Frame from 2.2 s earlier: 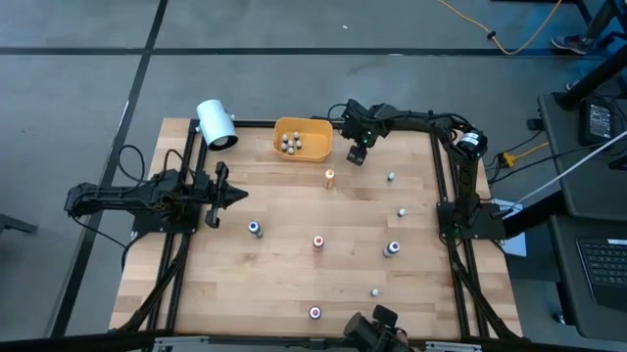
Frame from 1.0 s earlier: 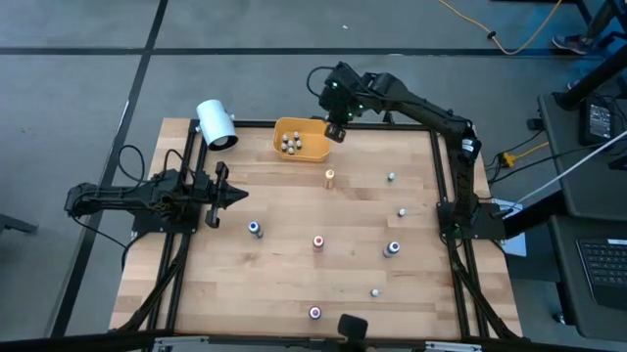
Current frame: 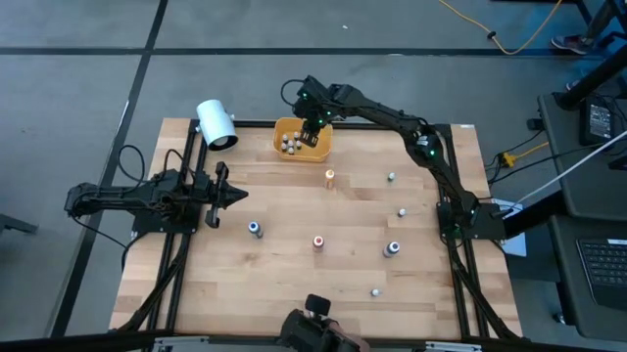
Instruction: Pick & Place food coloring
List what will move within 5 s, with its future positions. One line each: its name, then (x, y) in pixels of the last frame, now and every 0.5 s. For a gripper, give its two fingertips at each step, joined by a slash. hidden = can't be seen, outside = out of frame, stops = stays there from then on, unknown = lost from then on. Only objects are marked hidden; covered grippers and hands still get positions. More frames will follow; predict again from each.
robot's right gripper: (304, 131)/(305, 127) (307, 130)/(309, 127) (307, 128)/(308, 124) (322, 145)/(323, 142) (324, 151)/(325, 148) (314, 151)/(314, 148) (311, 154)/(312, 151) stops

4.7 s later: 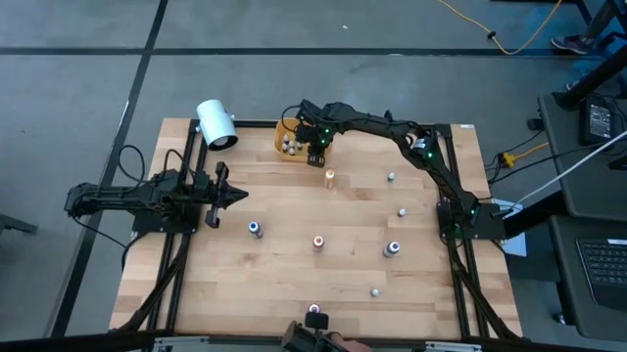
robot's right gripper: (310, 155)/(311, 151) (309, 156)/(310, 152) (309, 156)/(310, 152) (309, 156)/(310, 150) (306, 152)/(308, 144) (317, 144)/(319, 136) (347, 144)/(350, 135) (385, 168)/(390, 160) (388, 181)/(398, 169) (387, 179)/(399, 171) (386, 183)/(398, 175)

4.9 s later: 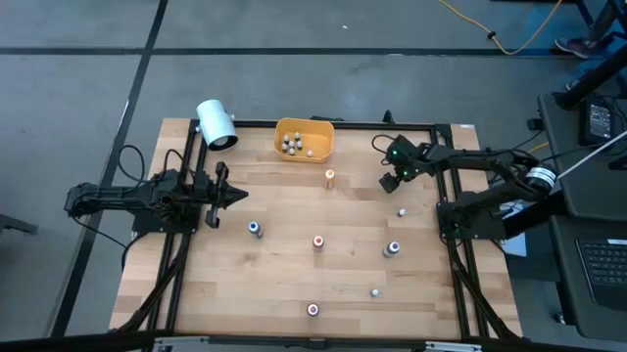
robot's right gripper: (386, 182)/(397, 174) (385, 180)/(396, 172) (388, 180)/(399, 171) (390, 179)/(397, 172) (391, 177)/(395, 174) (386, 171)/(389, 169) (372, 139)/(374, 136) (333, 114)/(334, 111) (311, 128)/(312, 126) (310, 135)/(311, 132) (311, 137)/(312, 135)

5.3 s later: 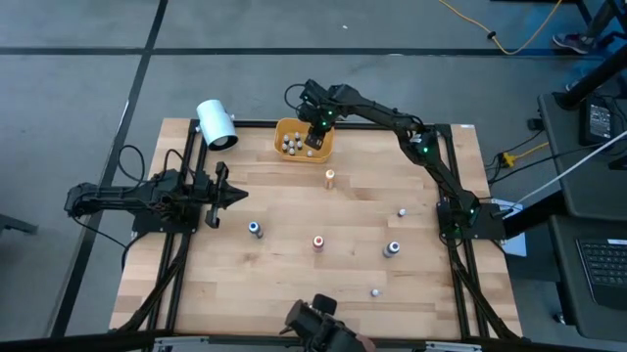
robot's left gripper: (249, 194)/(249, 195) (249, 194)/(249, 195) (249, 194)/(249, 195) (249, 194)/(249, 195) (249, 194)/(249, 195) (249, 194)/(249, 195) (249, 194)/(249, 195) (249, 194)/(249, 195) (238, 162)/(238, 162) (240, 143)/(240, 143) (288, 123)/(288, 123)
robot's right gripper: (312, 138)/(313, 136) (314, 137)/(315, 135) (315, 139)/(317, 136) (315, 140)/(317, 138) (314, 141)/(317, 137) (314, 141)/(317, 137) (324, 145)/(326, 141) (327, 123)/(330, 118) (336, 122)/(339, 117) (364, 134)/(366, 129) (364, 124)/(366, 119)

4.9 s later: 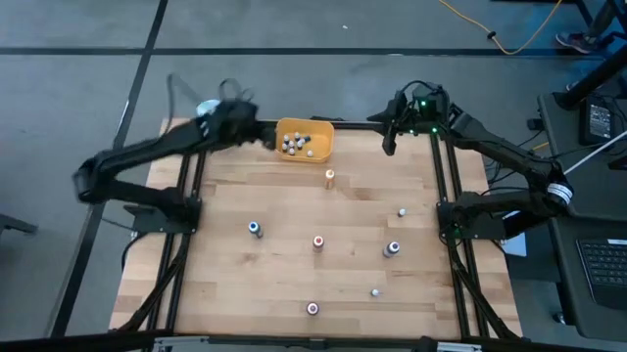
robot's left gripper: (277, 125)/(277, 125) (303, 133)/(306, 135) (304, 128)/(308, 136) (305, 133)/(307, 142) (307, 132)/(308, 141) (304, 137)/(306, 146) stops

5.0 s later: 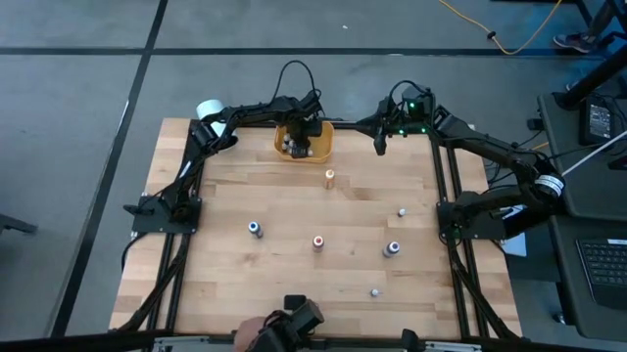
white-capped dark food coloring bottle: hidden hidden hidden hidden (358, 62) (369, 55) (374, 53) (379, 48) (380, 48) stops
robot's left gripper: (307, 141)/(307, 147) (307, 142)/(307, 145) (315, 128)/(316, 132) (336, 105)/(336, 109) (360, 48)/(361, 52) (373, 53)/(374, 57) (373, 42)/(373, 46) (378, 40)/(379, 43) (380, 42)/(380, 45) (380, 42)/(381, 46) (383, 46)/(384, 49)
robot's right gripper: (355, 128)/(357, 123) (355, 128)/(357, 123) (355, 128)/(357, 123) (360, 124)/(362, 119) (374, 92)/(376, 88) (371, 81)/(369, 71) (373, 73)/(371, 62) (377, 69)/(376, 59) (383, 62)/(384, 51) (383, 56)/(385, 45) (384, 56)/(385, 45)

